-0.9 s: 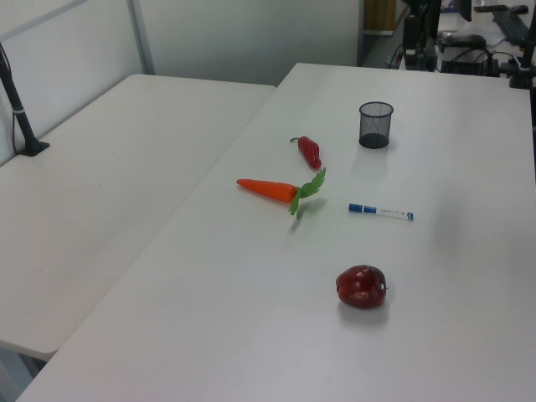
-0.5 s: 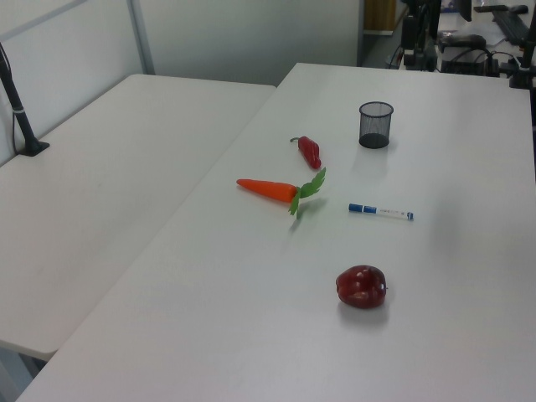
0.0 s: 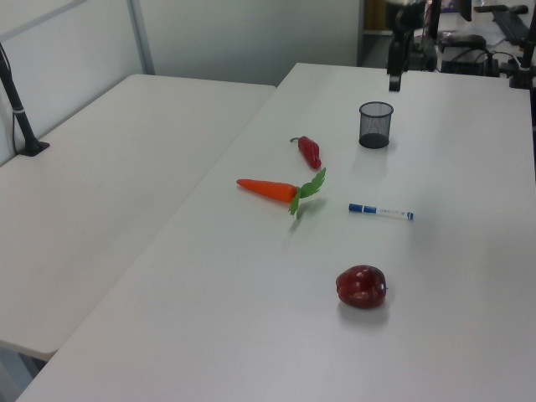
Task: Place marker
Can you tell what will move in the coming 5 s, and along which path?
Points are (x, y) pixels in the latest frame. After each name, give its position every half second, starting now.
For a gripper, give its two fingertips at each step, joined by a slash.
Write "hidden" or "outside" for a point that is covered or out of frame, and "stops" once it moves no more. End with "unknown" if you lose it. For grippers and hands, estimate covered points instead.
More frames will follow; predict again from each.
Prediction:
blue and white marker: (381, 212) (381, 212) (381, 212) (381, 212) (378, 206) (376, 184) (387, 132) (397, 83) (384, 71) (369, 70) (362, 88)
gripper: (401, 73)/(393, 91) (390, 132)/(385, 152) (382, 178)/(375, 198) (372, 204)/(369, 217) (370, 209)/(368, 213) (365, 182)/(364, 186) (375, 125)/(373, 129) (390, 78)/(387, 81) (382, 54)/(378, 56) (365, 63)/(361, 66) (358, 83)/(355, 85)

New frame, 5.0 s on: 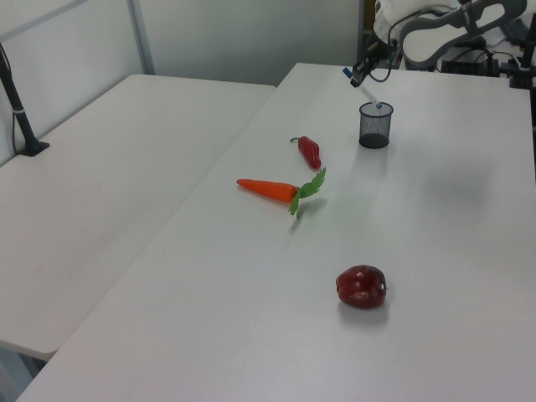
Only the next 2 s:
blue and white marker: (362, 87) (365, 100) (372, 115) stops
gripper: (358, 82)/(354, 84) (361, 94)/(358, 96) (368, 83)/(353, 94) (358, 79)/(340, 92) (350, 79)/(335, 96)

